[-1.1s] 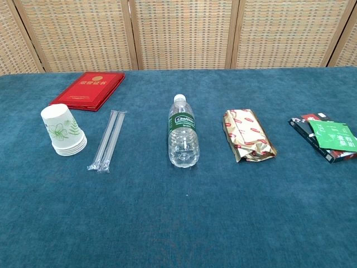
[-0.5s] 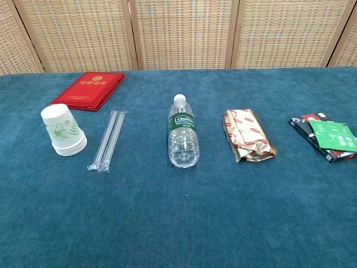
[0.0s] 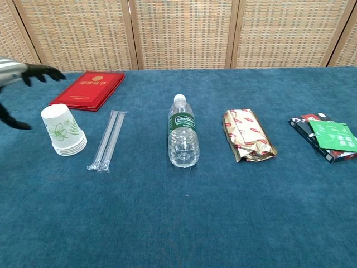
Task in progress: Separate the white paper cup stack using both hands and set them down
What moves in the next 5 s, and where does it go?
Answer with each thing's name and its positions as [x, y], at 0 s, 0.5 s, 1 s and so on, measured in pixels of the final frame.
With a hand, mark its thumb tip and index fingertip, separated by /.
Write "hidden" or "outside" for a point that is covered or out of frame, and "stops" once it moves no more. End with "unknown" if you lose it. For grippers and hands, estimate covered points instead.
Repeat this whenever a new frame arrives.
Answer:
white paper cup with green flower: [62, 126] [62, 126] [59, 125] [56, 100] [98, 50] [179, 54] [209, 64] [229, 72] [236, 74] [239, 74] [242, 73]
white paper cup stack with blue flower: [65, 132] [65, 132] [63, 131] [62, 107] [109, 51] [191, 54] [220, 64] [241, 74] [248, 75] [250, 73] [253, 71]
left robot hand: [31, 127]/[65, 78] [50, 132]/[76, 100] [50, 131]/[65, 107] [47, 106]/[55, 80] [86, 52]/[81, 33] [168, 53]/[160, 47] [200, 61]/[191, 52] [221, 68]/[212, 57] [229, 75]/[220, 63] [231, 77]/[223, 66] [234, 77]/[225, 67]
right robot hand: outside outside outside outside outside [340, 66]/[312, 18] [301, 67]/[272, 25] [275, 66]/[250, 30] [268, 65]/[245, 41] [269, 64]/[255, 49] [271, 62]/[263, 53]

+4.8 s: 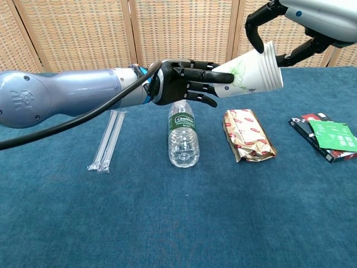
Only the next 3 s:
white paper cup with green flower: [242, 74] [239, 72] [213, 67] [143, 71] [87, 104] [81, 121] [80, 127]
white paper cup stack with blue flower: [253, 71] [256, 68] [276, 62] [320, 76] [323, 110] [308, 141] [302, 176]
left robot hand: [234, 78]/[225, 68] [231, 74]/[222, 65] [204, 69]/[196, 58] [133, 74]/[134, 56] [75, 108]/[87, 82] [50, 115]/[70, 68] [9, 97]/[20, 32]
right robot hand: [271, 62]/[261, 52] [276, 60]/[270, 52] [303, 54]/[299, 45] [352, 68]/[346, 60] [352, 102]/[333, 90] [344, 107]/[284, 87] outside

